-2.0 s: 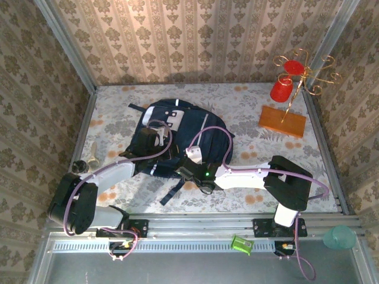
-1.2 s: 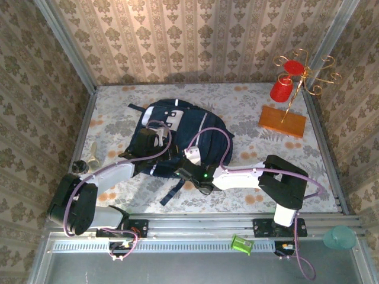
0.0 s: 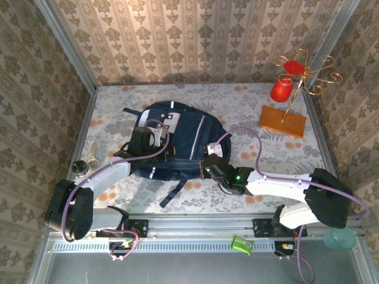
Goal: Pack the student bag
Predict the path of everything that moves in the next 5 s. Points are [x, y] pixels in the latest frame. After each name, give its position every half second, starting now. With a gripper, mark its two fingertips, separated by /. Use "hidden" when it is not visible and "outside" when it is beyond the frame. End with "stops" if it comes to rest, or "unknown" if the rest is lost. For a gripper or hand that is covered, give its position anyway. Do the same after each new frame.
robot's left gripper: [173, 149]/[173, 149] [173, 149]/[173, 149] [167, 145]/[179, 150] [190, 151]/[197, 164] [200, 155]/[200, 156] [193, 159]/[193, 160] [176, 151]/[186, 165] [196, 152]/[200, 159] [184, 158]/[185, 159] [184, 150]/[192, 164] [199, 151]/[200, 153]
robot's right gripper: [205, 161]/[205, 161] [211, 157]/[211, 157] [210, 157]/[211, 157] [209, 158]/[209, 158] [211, 157]/[212, 157] [218, 150]/[218, 150] [210, 154]/[210, 154] [208, 155]/[208, 155] [218, 152]/[219, 152] [213, 151]/[214, 151] [212, 153]/[212, 153]

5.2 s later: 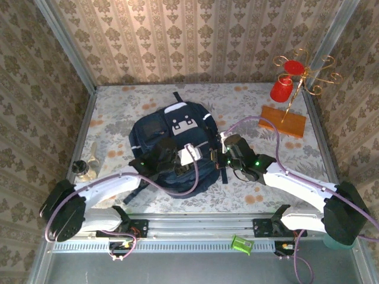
navy blue backpack: [175, 149] [176, 150] [176, 149] [176, 149] [175, 150] [174, 151] [172, 151] [181, 148] [199, 144] stops
robot's left gripper: [195, 155]/[196, 156] [189, 158]/[190, 161] [177, 144]/[187, 161] [195, 146]/[202, 160] [196, 154]/[196, 155] [190, 160]/[190, 161] [189, 159]/[189, 160] [204, 154]/[204, 155] [221, 154]/[221, 159] [195, 126]/[205, 144] [116, 129]/[139, 131]
robot's right gripper: [214, 153]/[215, 153] [213, 153]/[214, 153] [210, 153]/[211, 153] [209, 153]/[210, 153] [208, 153]/[208, 153] [205, 154]/[206, 154] [203, 154]/[204, 153] [228, 142]/[239, 140] [247, 138]/[260, 140] [250, 138]/[274, 139] [264, 136]/[288, 140]

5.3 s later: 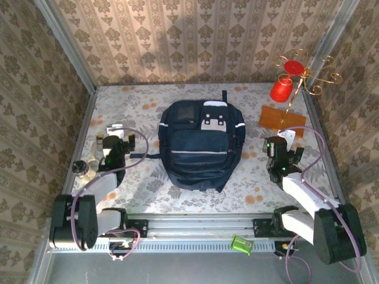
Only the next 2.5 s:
robot's left gripper: [105, 135]/[127, 133] [114, 136]/[135, 137] stops
robot's right gripper: [274, 140]/[296, 147] [264, 133]/[286, 137] [257, 132]/[278, 134] stops

